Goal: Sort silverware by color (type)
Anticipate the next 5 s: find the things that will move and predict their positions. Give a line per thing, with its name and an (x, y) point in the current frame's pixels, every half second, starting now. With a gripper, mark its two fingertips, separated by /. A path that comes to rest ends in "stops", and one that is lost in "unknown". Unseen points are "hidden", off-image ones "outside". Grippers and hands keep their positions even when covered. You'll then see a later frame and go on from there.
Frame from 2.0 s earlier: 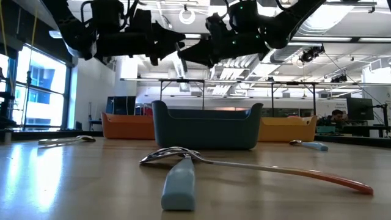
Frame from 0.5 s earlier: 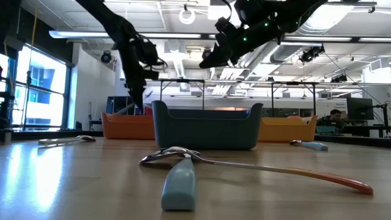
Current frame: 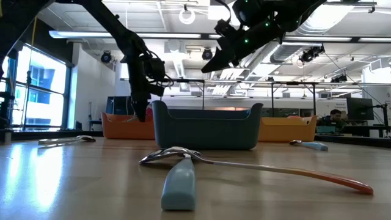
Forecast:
gray-handled spoon: hidden hidden hidden hidden hidden hidden hidden hidden (29, 49) (123, 46) (183, 23)
robot's left gripper: (142, 122)/(142, 122) (146, 105)/(147, 105) (139, 64)/(139, 64) (89, 54)/(89, 54) outside outside outside outside outside (132, 50)/(132, 50) (189, 12)/(189, 12)
robot's right gripper: (203, 71)/(203, 71) (202, 71)/(202, 71) (209, 51)/(209, 51) (231, 5)/(231, 5) (234, 7)/(234, 7) (234, 6)/(234, 6) (234, 6)/(234, 6) (234, 5)/(234, 5) (234, 6)/(234, 6) (235, 13)/(235, 13) (234, 12)/(235, 17)

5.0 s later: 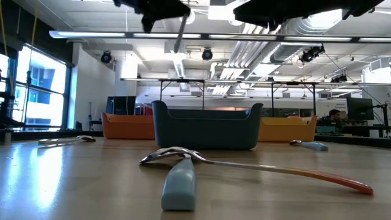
gray-handled spoon: (183, 23) (206, 8) (212, 4) (214, 3) (214, 2) (214, 3) (220, 3) (227, 3) hidden hidden hidden
robot's left gripper: (189, 12)/(189, 12) outside outside outside outside outside outside (205, 11)/(208, 3) (193, 22)/(195, 13) (192, 23)/(194, 14) (193, 17)/(194, 8)
robot's right gripper: (234, 12)/(235, 17) outside/(220, 12) outside/(210, 9) (210, 5)/(210, 6) (210, 6)/(210, 7) (210, 6)/(210, 7) (212, 6)/(211, 7) (239, 26)/(239, 27) (277, 101)/(277, 100) (290, 122)/(290, 122) (294, 132)/(294, 131)

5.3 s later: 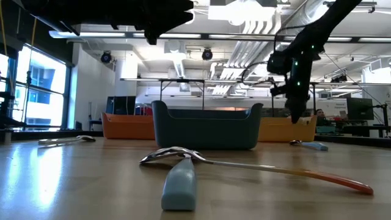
red-handled spoon: (257, 169) (257, 169) (257, 169) (257, 169) (257, 169) (255, 167) (220, 119) (211, 78) (211, 116) hidden hidden
robot's left gripper: (193, 16)/(193, 6) (190, 10)/(189, 0) (176, 30)/(176, 28) (175, 39)/(175, 39) (175, 38)/(175, 38) (173, 37)/(173, 37) (172, 35)/(171, 35) (172, 32)/(172, 32) stops
robot's right gripper: (293, 122)/(294, 119) (273, 92)/(274, 92) (284, 80)/(284, 80) (265, 90)/(262, 94) (259, 139)/(255, 139) (264, 183)/(263, 178) (235, 123)/(234, 123) (221, 78)/(221, 78) (214, 120)/(214, 120) (214, 92)/(215, 92) (242, 63)/(242, 63)

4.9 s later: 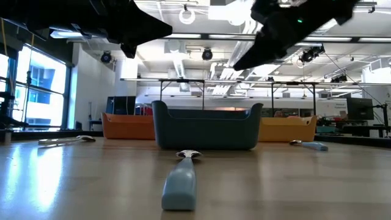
gray-handled spoon: (67, 140) (67, 140) (67, 140) (67, 140) (67, 140) (67, 140) (67, 140) (71, 139) (78, 135) (121, 100) (167, 65)
robot's left gripper: (172, 30)/(172, 30) (181, 33)/(181, 33) (175, 53)/(175, 53) (161, 63)/(162, 62) (97, 86)/(103, 84) (72, 114)/(79, 114) (77, 132)/(86, 132) (82, 139)/(87, 139) (98, 134)/(98, 134) (134, 92)/(134, 92) (170, 55)/(170, 55)
robot's right gripper: (235, 69)/(235, 69) (271, 37)/(271, 37) (283, 44)/(283, 44) (283, 45)/(283, 45) (283, 44)/(283, 44) (283, 44)/(283, 44) (283, 44)/(283, 44) (282, 43)/(282, 43) (282, 43)/(282, 43) (280, 40)/(280, 40) (270, 44)/(268, 48)

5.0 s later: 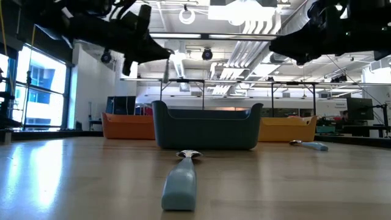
gray-handled spoon: (167, 65) (205, 44) (230, 30) (240, 28) (248, 40) (255, 52) hidden hidden hidden hidden hidden
robot's left gripper: (170, 55)/(170, 55) (202, 35)/(202, 35) (231, 19)/(231, 19) (234, 8)/(234, 8) (235, 9)/(236, 7) (221, 34)/(224, 28) (207, 45)/(208, 42) (179, 48)/(180, 48) (175, 52)/(175, 52) (168, 52)/(168, 51) (163, 50)/(163, 50)
robot's right gripper: (270, 44)/(268, 48) (254, 42)/(255, 48) (239, 24)/(239, 34) (234, 18)/(232, 27) (233, 27)/(232, 28) (258, 63)/(258, 63) (281, 102)/(281, 102) (293, 128)/(293, 128) (291, 129)/(291, 127) (280, 108)/(281, 108) (273, 110)/(277, 112)

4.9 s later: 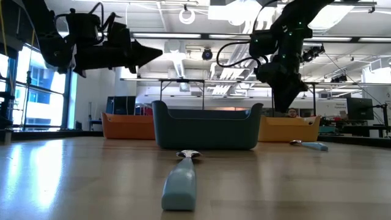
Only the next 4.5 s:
blue-handled spoon: (309, 145) (309, 145) (309, 145) (309, 145) (309, 145) (290, 131) (246, 91) (214, 61) (209, 54) (205, 49)
robot's left gripper: (163, 53)/(163, 53) (165, 58)/(165, 57) (166, 57)/(166, 57) (166, 61)/(166, 61) (166, 63)/(166, 62) (166, 63)/(166, 63) (172, 63)/(172, 60) (181, 65)/(184, 60) (203, 57)/(207, 50) (212, 52)/(213, 50)
robot's right gripper: (279, 111)/(283, 112) (276, 112)/(279, 113) (298, 119)/(301, 119) (298, 131)/(309, 130) (295, 149)/(303, 147) (279, 134)/(280, 134) (226, 83)/(226, 83) (203, 44)/(203, 44) (200, 39)/(200, 39) (200, 38)/(200, 38)

